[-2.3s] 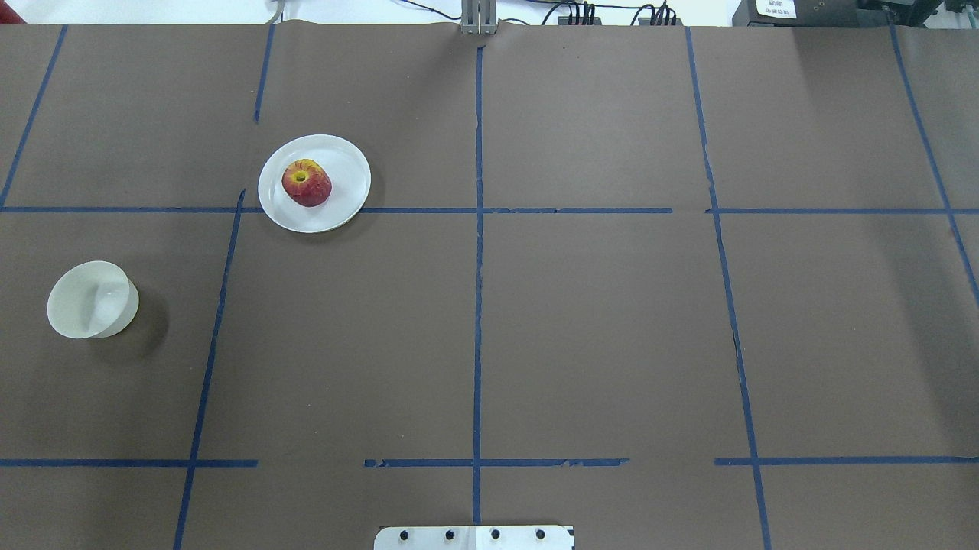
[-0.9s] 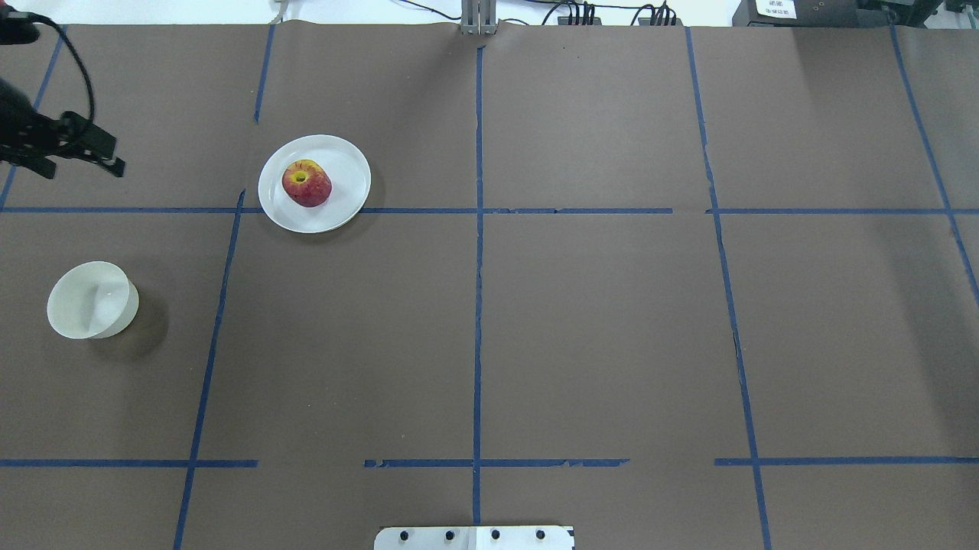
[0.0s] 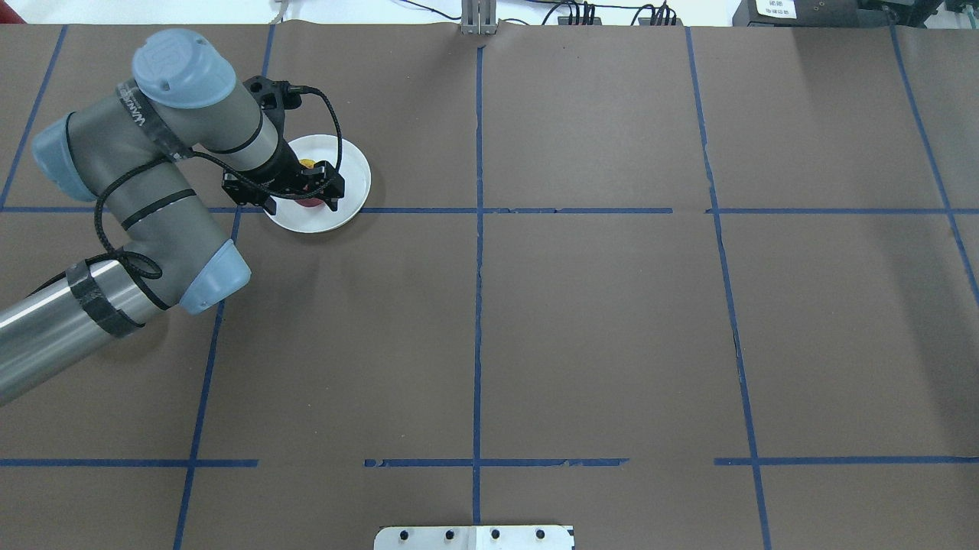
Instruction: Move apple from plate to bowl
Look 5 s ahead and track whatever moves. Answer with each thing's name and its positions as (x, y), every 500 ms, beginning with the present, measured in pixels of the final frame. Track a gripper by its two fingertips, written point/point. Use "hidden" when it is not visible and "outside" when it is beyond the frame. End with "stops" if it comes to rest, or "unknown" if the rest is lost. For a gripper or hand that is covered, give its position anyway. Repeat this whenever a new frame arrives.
red and yellow apple: (306, 183) (306, 183) (306, 183) (306, 183) (302, 182) (283, 174) (264, 167) (207, 184) (113, 225) (77, 250) (70, 264)
robot's left gripper: (277, 207)/(333, 204) (276, 185)/(331, 181) (273, 176)/(327, 171) (279, 174)/(332, 170) (281, 181)/(333, 177) (289, 186)/(330, 183) (269, 163)/(312, 162) (191, 174)/(238, 175) (94, 217)/(142, 222) (59, 243)/(105, 248) (49, 254)/(96, 258)

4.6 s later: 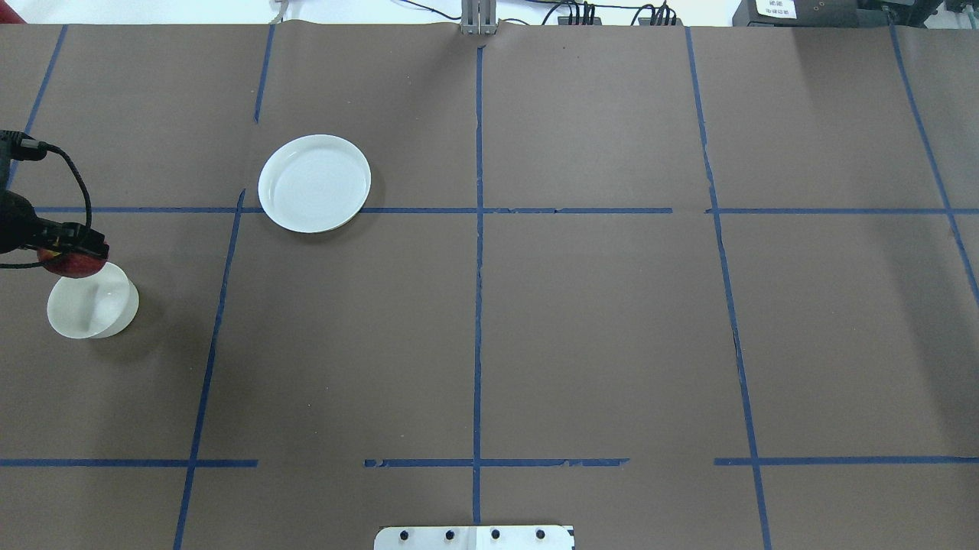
red and yellow apple: (72, 255) (69, 266) (81, 289) (78, 301) (79, 305) (84, 307) stops
robot's left gripper: (56, 247)/(103, 251) (51, 257)/(98, 262) (66, 281)/(111, 286) (62, 292)/(107, 297) (62, 295)/(107, 300) (56, 292)/(114, 298) (58, 288)/(118, 296) (25, 220)/(86, 240) outside outside outside

